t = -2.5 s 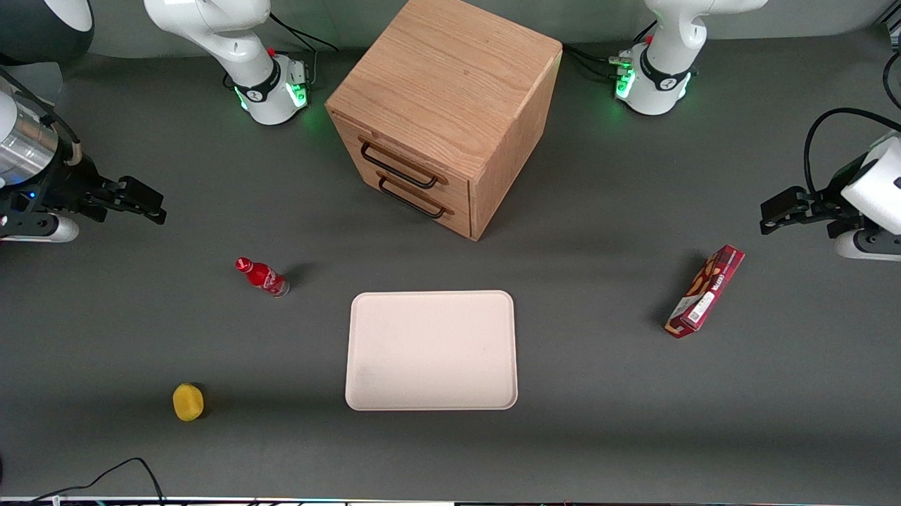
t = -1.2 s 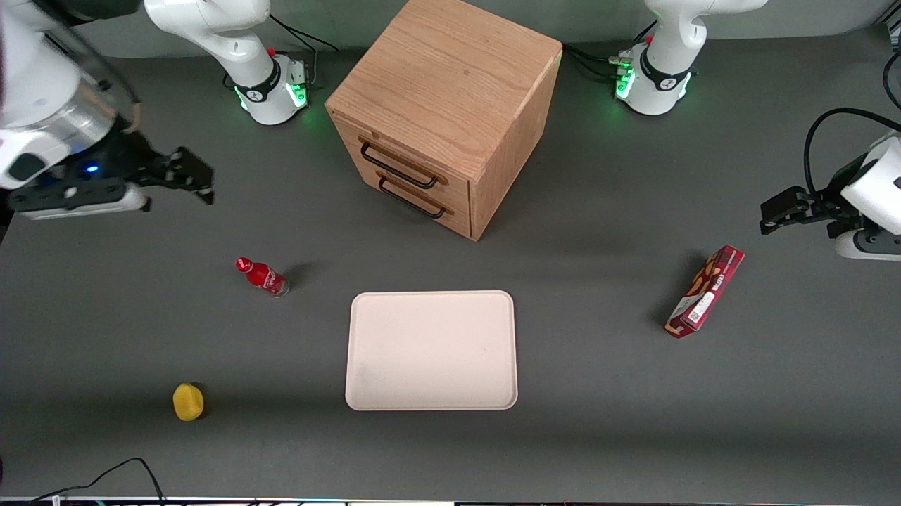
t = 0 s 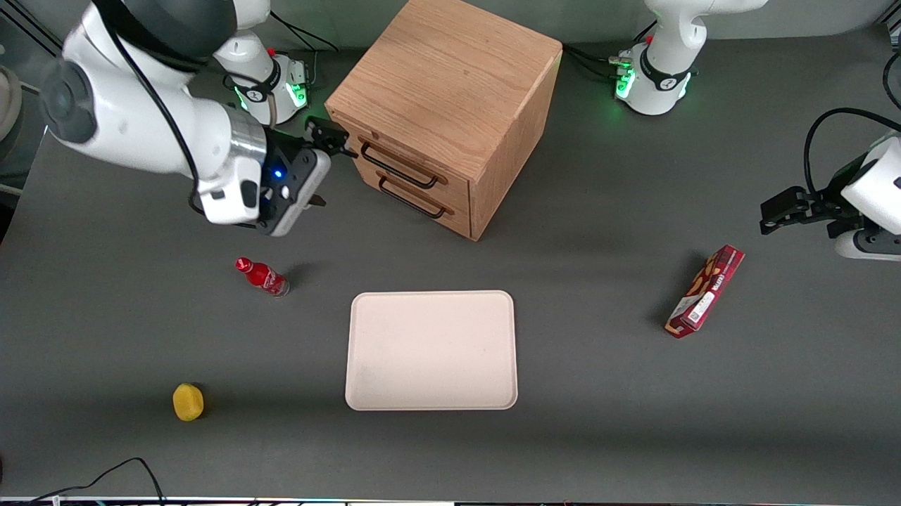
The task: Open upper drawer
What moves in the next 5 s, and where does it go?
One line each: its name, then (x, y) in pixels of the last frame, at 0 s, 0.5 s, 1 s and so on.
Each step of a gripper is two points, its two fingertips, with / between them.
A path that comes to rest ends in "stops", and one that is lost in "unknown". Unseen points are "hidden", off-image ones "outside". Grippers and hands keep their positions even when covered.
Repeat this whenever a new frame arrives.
upper wooden drawer with black handle: (438, 118) (438, 118) (438, 118) (438, 118) (438, 118) (438, 118) (438, 118) (437, 119) (435, 123) (426, 135) (418, 147)
gripper: (325, 199)/(354, 155) (364, 205)/(392, 166) (374, 212)/(402, 178) (371, 210)/(397, 174) (372, 210)/(396, 173) (376, 206)/(400, 169) (378, 199)/(401, 163) (377, 202)/(400, 166) (372, 210)/(394, 175) (364, 224)/(387, 188) (356, 240)/(379, 205)

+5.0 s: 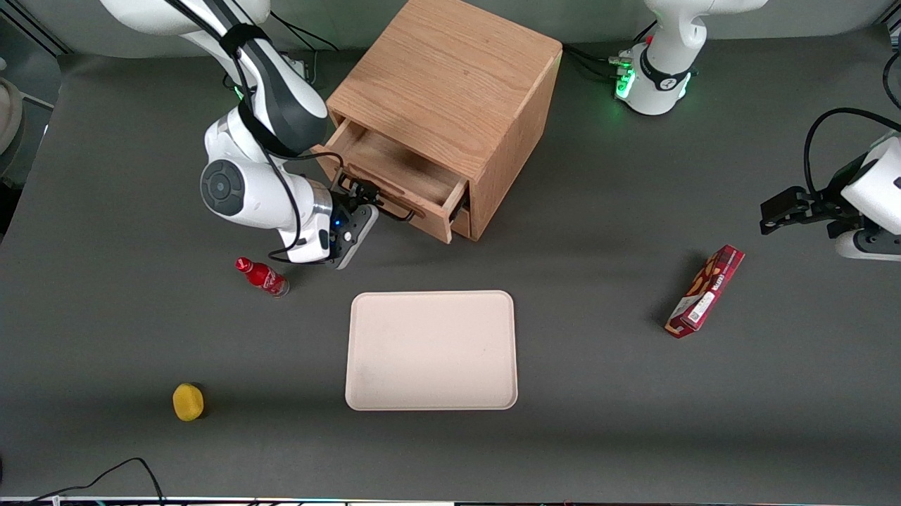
upper wooden drawer with black handle: (418, 146) (412, 156) (405, 166) (399, 175) (394, 183) (389, 191) (382, 200) (377, 207) stops
gripper: (357, 239)/(380, 204) (346, 252)/(370, 217) (337, 265)/(360, 229) (332, 275)/(355, 239) (322, 284)/(346, 247) (315, 293)/(338, 256) (304, 302)/(328, 264) (298, 304)/(322, 265) (280, 297)/(306, 255) (232, 243)/(281, 210) (172, 189)/(227, 192)

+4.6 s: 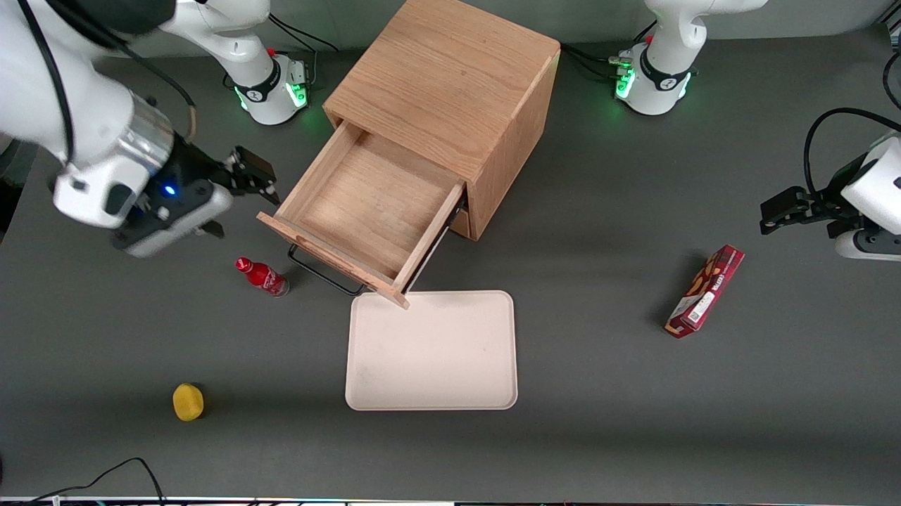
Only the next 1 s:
gripper: (223, 228)/(275, 200) (158, 181)/(212, 188) (124, 159)/(177, 170)

